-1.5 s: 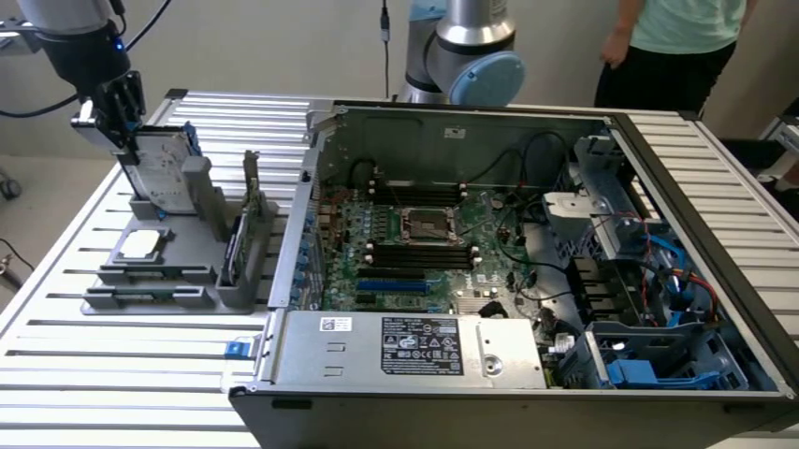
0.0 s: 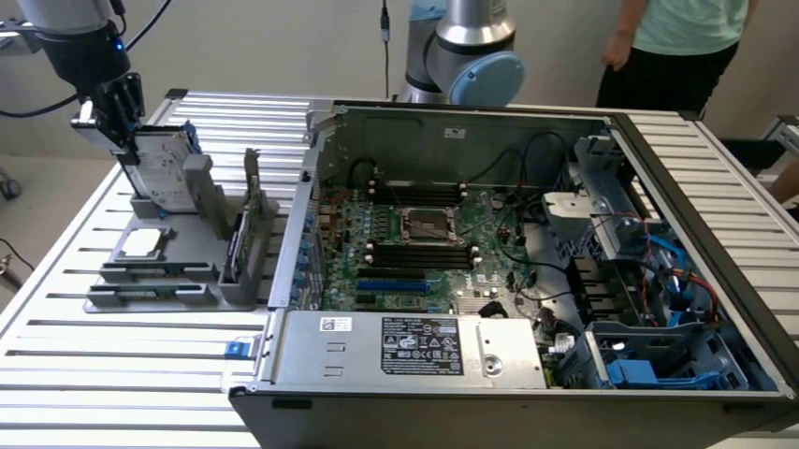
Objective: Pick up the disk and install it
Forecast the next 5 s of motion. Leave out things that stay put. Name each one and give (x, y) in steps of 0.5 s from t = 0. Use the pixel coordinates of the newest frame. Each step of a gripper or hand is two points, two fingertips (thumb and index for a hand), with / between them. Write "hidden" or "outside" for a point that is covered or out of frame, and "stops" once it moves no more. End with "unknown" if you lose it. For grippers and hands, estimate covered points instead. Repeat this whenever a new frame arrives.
hard disk in blue caddy: (165, 171) (165, 171) (165, 171) (165, 171) (163, 168) (161, 165) (159, 162) (155, 153) (149, 140) (145, 125) (144, 111)
gripper: (141, 156)/(135, 166) (141, 156)/(135, 167) (141, 157)/(135, 167) (141, 157)/(135, 167) (140, 156)/(135, 166) (140, 155)/(134, 165) (137, 150)/(131, 160) (132, 139)/(126, 150) (125, 126)/(118, 136) (118, 111)/(111, 121) (116, 97)/(109, 107)

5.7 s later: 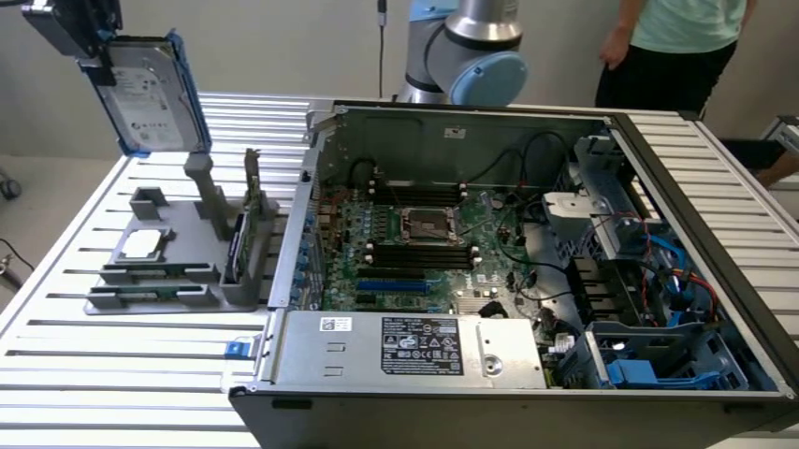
hard disk in blue caddy: (150, 95) (160, 88) (171, 82) (185, 77) (198, 73) (212, 68) (227, 64) (244, 63) (262, 63) (282, 64) (305, 64)
gripper: (118, 80)/(111, 89) (129, 72)/(121, 82) (141, 65)/(134, 74) (154, 60)/(148, 69) (168, 54)/(162, 64) (183, 48)/(177, 57) (199, 44)/(193, 53) (216, 43)/(211, 53) (234, 43)/(230, 52) (254, 43)/(250, 53) (275, 43)/(272, 54)

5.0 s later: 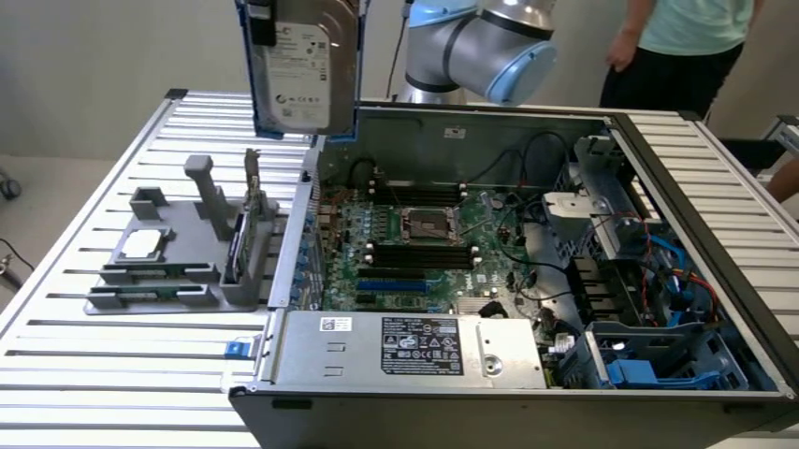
hard disk in blue caddy: (305, 64) (323, 64) (337, 68) (348, 74) (359, 79) (370, 84) (382, 90) (399, 95) (418, 100) (443, 102) (467, 104)
human hand on the left: (608, 65)/(617, 71) (616, 66)/(624, 73) (629, 64)/(637, 72) (645, 61)/(654, 70) (650, 60)/(658, 69) (654, 58)/(662, 68) (658, 59)/(666, 68) (658, 64)/(667, 74) (656, 69)/(666, 79) (648, 72)/(658, 81) (639, 75)/(649, 82)
gripper: (275, 43)/(272, 54) (295, 45)/(293, 55) (307, 47)/(305, 58) (317, 53)/(316, 64) (328, 59)/(327, 71) (339, 65)/(339, 77) (352, 71)/(352, 83) (367, 78)/(369, 90) (384, 84)/(386, 97) (406, 87)/(409, 99) (432, 87)/(437, 99)

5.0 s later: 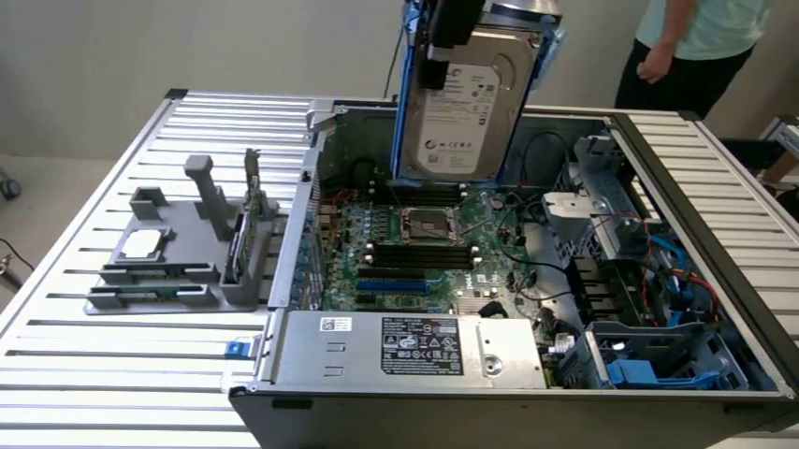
hard disk in blue caddy: (467, 104) (495, 99) (524, 98) (552, 100) (573, 101) (592, 104) (608, 110) (627, 117) (643, 124) (655, 130) (667, 137)
human hand on the left: (639, 75)/(649, 82) (617, 73)/(630, 82) outside outside outside outside outside outside outside outside (604, 66)/(614, 74)
gripper: (432, 87)/(437, 99) (459, 84)/(465, 96) (487, 83)/(494, 96) (513, 84)/(522, 97) (536, 84)/(546, 98) (550, 90)/(561, 104) (565, 95)/(577, 111) (584, 103)/(598, 119) (600, 110)/(614, 127) (611, 118)/(626, 136) (620, 124)/(636, 143)

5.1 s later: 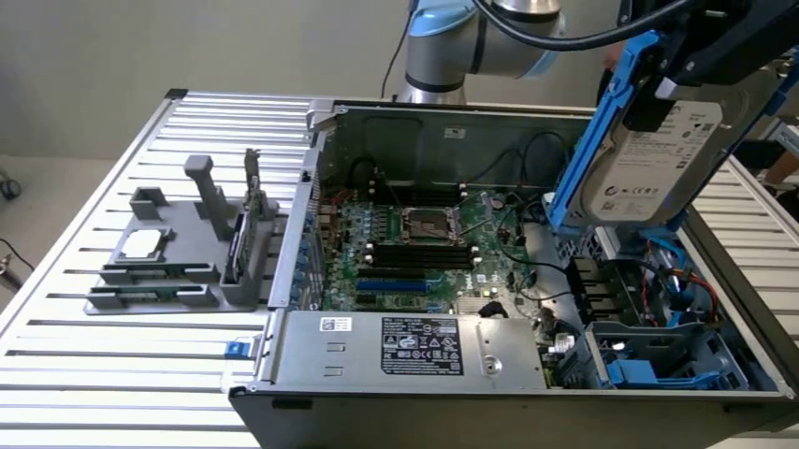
hard disk in blue caddy: (669, 138) (677, 143) (685, 148) (693, 152) (697, 156) (701, 159) (704, 162) stops
gripper: (622, 125)/(638, 144) (633, 132)/(650, 151) (644, 137)/(662, 157) (653, 140)/(671, 161) (655, 141)/(672, 162) (658, 145)/(675, 165) (665, 149)/(682, 170) (666, 148)/(683, 170) stops

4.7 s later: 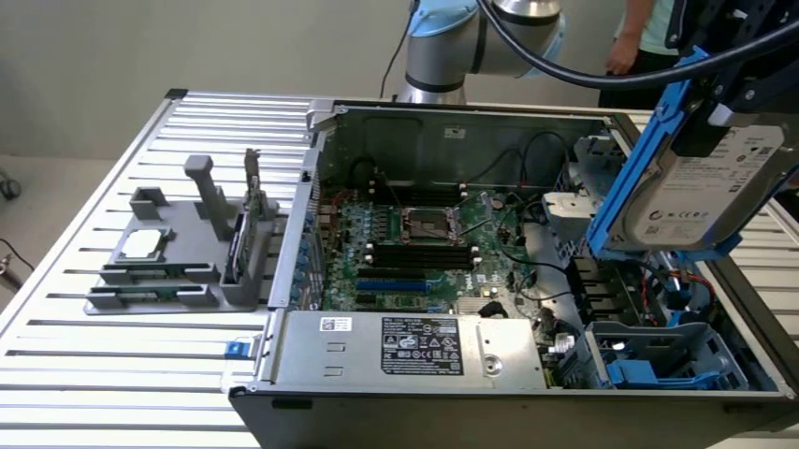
hard disk in blue caddy: (705, 162) (708, 163) (709, 163) (709, 163) (709, 163) (713, 165) (719, 172) (727, 195) (732, 219) (730, 237) (723, 247)
gripper: (667, 148)/(684, 169) (671, 150)/(689, 172) (671, 149)/(688, 171) (670, 149)/(688, 171) (670, 149)/(688, 171) (670, 149)/(687, 171) (684, 157)/(702, 180) (692, 180)/(711, 205) (697, 207)/(717, 234) (694, 221)/(712, 248) (689, 230)/(707, 257)

